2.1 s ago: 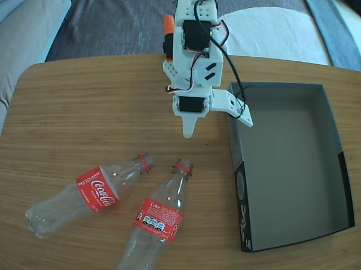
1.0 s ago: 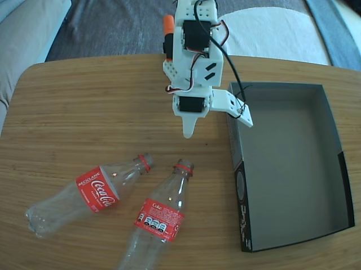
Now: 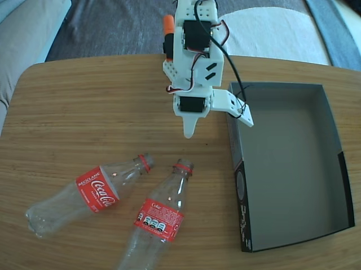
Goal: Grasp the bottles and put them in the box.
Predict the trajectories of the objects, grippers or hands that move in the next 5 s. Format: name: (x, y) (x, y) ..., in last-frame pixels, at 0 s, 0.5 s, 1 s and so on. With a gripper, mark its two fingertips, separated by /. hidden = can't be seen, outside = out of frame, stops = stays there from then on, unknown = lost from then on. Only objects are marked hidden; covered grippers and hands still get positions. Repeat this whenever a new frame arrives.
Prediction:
gripper: (190, 131)/(190, 134) (189, 131)/(189, 134) (176, 129)/(175, 132) (169, 117)/(169, 121) (167, 110)/(169, 113) (176, 122)/(181, 125) (189, 123)/(236, 141) (184, 139)/(224, 165) (175, 140)/(205, 175) (188, 143)/(221, 175) (187, 156)/(223, 182)

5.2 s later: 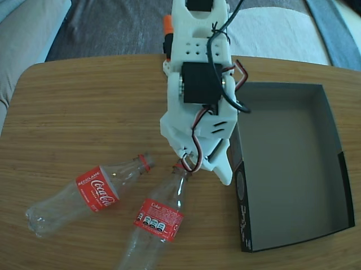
clear Coca-Cola bottle: (155, 226) (154, 226) (153, 225) (154, 226) (155, 226) (153, 225) (153, 225) (151, 226) (145, 227) (144, 229) (149, 233)
gripper: (186, 157)/(223, 182) (177, 153)/(211, 178) (173, 153)/(207, 175) (170, 169)/(205, 191) (171, 168)/(205, 190) (172, 166)/(204, 187) (169, 165)/(200, 187) (163, 168)/(180, 181) (163, 171)/(175, 180) (167, 169)/(179, 178) (168, 169)/(181, 178)

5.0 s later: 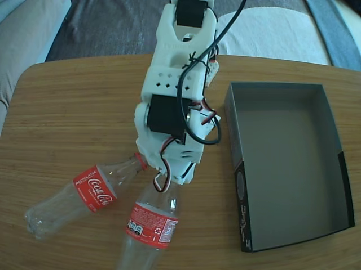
clear Coca-Cola bottle: (149, 233) (149, 236) (150, 238) (143, 243) (162, 251) (222, 226) (281, 201) (301, 172) (300, 165) (296, 167) (280, 176)
open grey cardboard box: (288, 163) (288, 163) (288, 163) (288, 163) (288, 163) (288, 163) (288, 163) (288, 163) (288, 163) (288, 163) (289, 172)
gripper: (168, 169)/(181, 178) (168, 171)/(181, 180) (170, 172)/(184, 182) (167, 175)/(180, 185) (179, 172)/(194, 181) (217, 136)/(235, 141) (250, 113)/(270, 114) (266, 100)/(282, 98) (262, 101)/(278, 99) (261, 101)/(277, 99) (249, 108)/(265, 108)

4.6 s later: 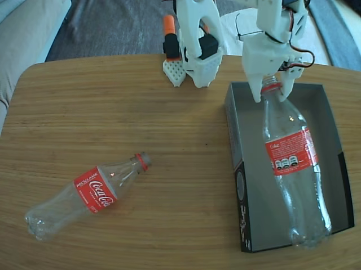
clear Coca-Cola bottle: (296, 168) (278, 177) (292, 181) (290, 177) (287, 173) (284, 169) (277, 167) (271, 164) (276, 158) (282, 157) (292, 156)
open grey cardboard box: (288, 163) (289, 173) stops
gripper: (260, 102)/(275, 101) (248, 108)/(265, 108) (258, 109)/(276, 108) (256, 100)/(274, 99) (271, 91)/(289, 92) (275, 87)/(292, 91) (274, 86)/(291, 90) (267, 85)/(283, 89) (275, 79)/(291, 82) (269, 84)/(285, 87) (280, 85)/(296, 86)

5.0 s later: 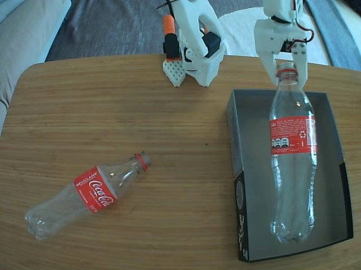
clear Coca-Cola bottle: (293, 156) (288, 160) (286, 171) (283, 177) (279, 177) (275, 173) (272, 169) (278, 175) (291, 180) (286, 179) (275, 177)
gripper: (279, 85)/(295, 87) (275, 90)/(290, 93) (277, 97)/(293, 99) (275, 108)/(290, 111) (270, 109)/(285, 112) (265, 104)/(279, 107) (264, 102)/(279, 105) (265, 101)/(291, 109) (262, 110)/(289, 120) (192, 116)/(208, 137) (153, 96)/(170, 122)

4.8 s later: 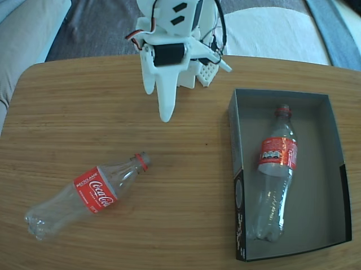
clear Coca-Cola bottle: (275, 177) (275, 177) (277, 177) (280, 178) (283, 179) stops
gripper: (152, 98)/(164, 121) (159, 94)/(180, 129) (155, 114)/(176, 149) (152, 126)/(172, 160) (138, 127)/(157, 161) (135, 132)/(158, 164) (144, 140)/(171, 169) (150, 137)/(168, 168) (157, 139)/(170, 173) (149, 147)/(161, 186) (144, 149)/(154, 188)

